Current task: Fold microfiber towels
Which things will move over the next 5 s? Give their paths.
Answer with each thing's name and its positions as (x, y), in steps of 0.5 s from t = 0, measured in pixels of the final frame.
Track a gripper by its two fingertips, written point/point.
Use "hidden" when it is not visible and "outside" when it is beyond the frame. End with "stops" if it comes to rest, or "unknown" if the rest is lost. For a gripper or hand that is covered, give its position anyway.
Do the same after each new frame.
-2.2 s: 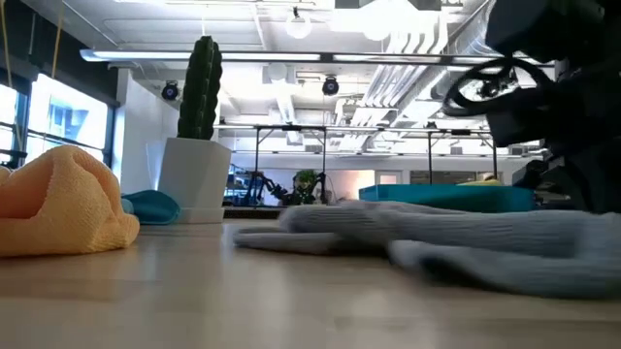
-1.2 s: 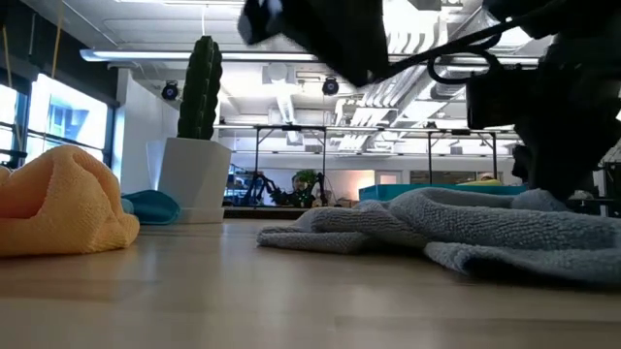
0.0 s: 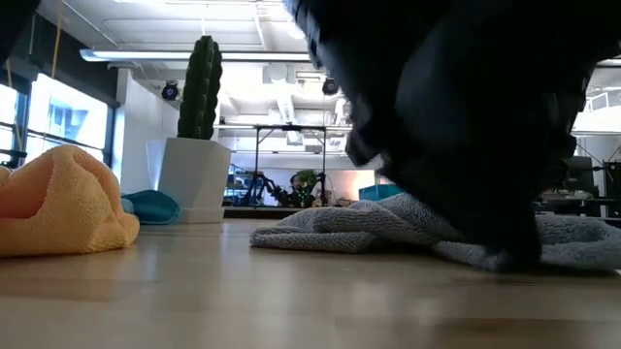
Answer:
gray microfiber towel: (442, 235) (442, 237) (442, 237) (413, 236) (395, 199) (376, 163) (357, 126) (377, 133) (366, 130) (372, 130) (386, 127)
robot's left gripper: (495, 238)/(516, 245) (477, 247)/(494, 257) (478, 252)/(490, 265) (405, 266)/(406, 267) (361, 57)/(362, 57) outside outside outside outside outside outside
robot's right gripper: (496, 225)/(496, 225) (515, 226)/(515, 226) (518, 226)/(518, 226) (521, 226)/(521, 226) (493, 152)/(493, 152) (450, 63)/(450, 63) (474, 49)/(474, 49) (449, 36)/(449, 36) (450, 52)/(450, 52) (458, 65)/(458, 65) (449, 11)/(449, 11)

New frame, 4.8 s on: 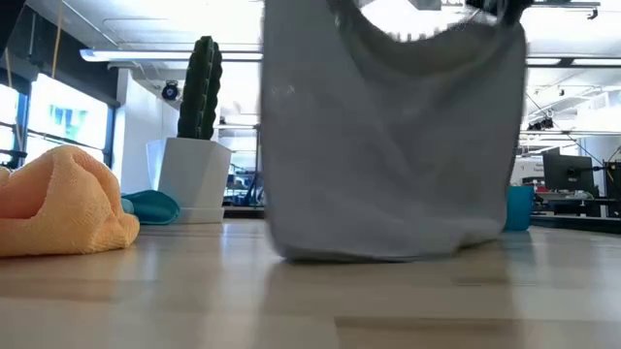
gray microfiber towel: (388, 136) (383, 114) (353, 124) (376, 160) (361, 215) (371, 235) (361, 237) (361, 243) (363, 243) (369, 241) (371, 238)
robot's left gripper: outside outside outside outside (218, 124)/(218, 124) (232, 173)/(232, 173) (207, 180)/(208, 180) (185, 162)/(198, 169) (183, 163)/(180, 164) (168, 131)/(172, 126) (149, 18)/(149, 3)
robot's right gripper: (503, 28)/(503, 28) (439, 14)/(439, 14) (500, 88)/(500, 88) outside (493, 174)/(493, 174) (459, 201)/(458, 201) (460, 202)/(459, 202) (461, 177)/(453, 174) (478, 203)/(474, 205) (494, 245)/(494, 245) (447, 185)/(447, 184)

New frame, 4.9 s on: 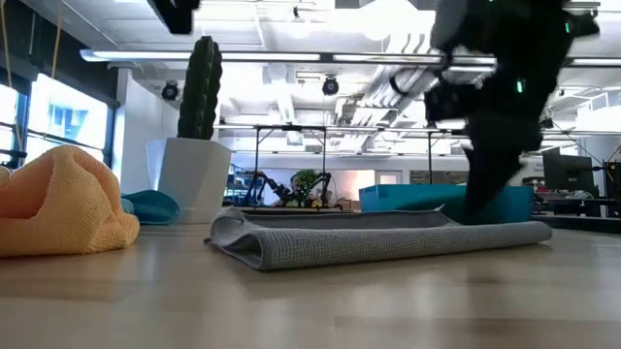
gray microfiber towel: (371, 238) (371, 238) (371, 238) (371, 238) (372, 238) (374, 237) (374, 228) (390, 210) (435, 207) (471, 208) (506, 208)
robot's left gripper: (179, 30)/(184, 11) outside outside outside outside outside outside outside outside outside outside
robot's right gripper: (467, 216)/(468, 213) (347, 93)/(347, 108) (318, 129)/(311, 148) (259, 236)/(258, 232) (291, 256)/(286, 244) (294, 266)/(293, 259) (304, 220)/(304, 220) (369, 189)/(369, 189) (410, 167)/(410, 167) (483, 173)/(483, 173) (541, 195)/(541, 195)

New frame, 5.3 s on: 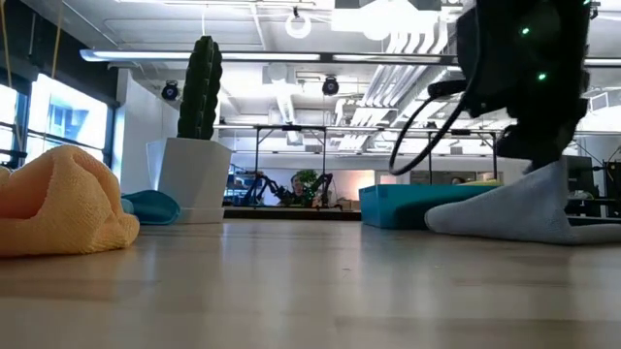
gray microfiber towel: (529, 208) (565, 208) (574, 213) (578, 218) (576, 222) (572, 223) (571, 223) (529, 226) (490, 228) stops
robot's right gripper: (544, 171)/(544, 171) (613, 170)/(613, 170) outside outside outside (536, 224)/(532, 220) (582, 201)/(576, 194) (530, 247)/(528, 245) (431, 144)/(428, 155) (601, 161)/(547, 168) (616, 206)/(558, 199)

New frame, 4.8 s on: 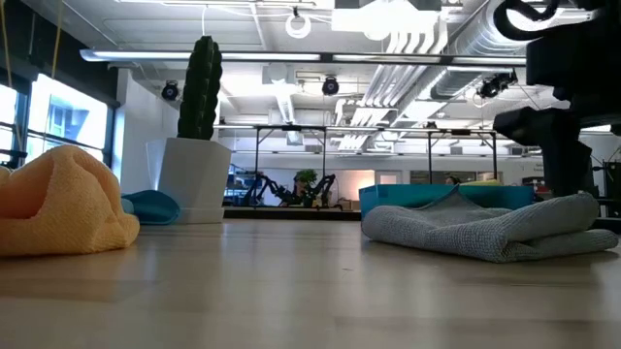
gray microfiber towel: (490, 228) (490, 228) (488, 229) (495, 229) (470, 198) (431, 158) (423, 143) (428, 164) (434, 186) (436, 190) (439, 190)
robot's right gripper: outside/(565, 212) (614, 209)/(551, 199) (606, 272)/(548, 252) (563, 263)/(560, 262) (508, 171)/(508, 171) (427, 115)/(427, 115) (418, 103)/(418, 103) (409, 129)/(409, 129) (441, 186)/(441, 186) (451, 191)/(451, 191) (468, 187)/(464, 186)

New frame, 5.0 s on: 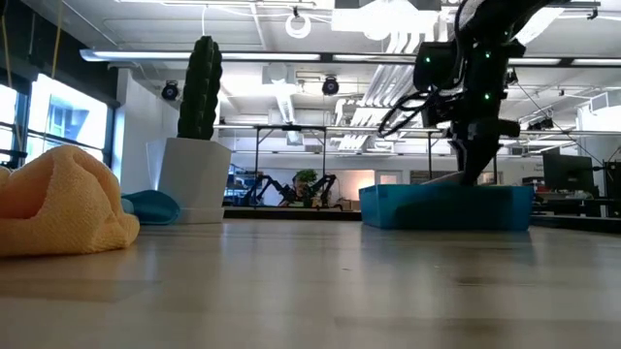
orange microfiber towel: (50, 207) (50, 207) (51, 208) (54, 211) (56, 213) (73, 216) (126, 211) (126, 211) (221, 220) (326, 225) (355, 222)
robot's left gripper: outside outside outside (22, 73)/(23, 65) (64, 173)/(79, 173) (107, 208)/(128, 205) (319, 108)/(337, 82) (146, 127)/(154, 105) (146, 230)/(144, 231) (367, 194)/(383, 178) (323, 74)/(331, 50)
robot's right gripper: (468, 187)/(464, 186) (444, 119)/(444, 125) (422, 48)/(419, 64) (447, 33)/(443, 55) outside/(476, 26) outside/(498, 6) outside/(497, 5) outside/(492, 9) (484, 3)/(469, 27) (462, 47)/(455, 64) (417, 124)/(425, 139)

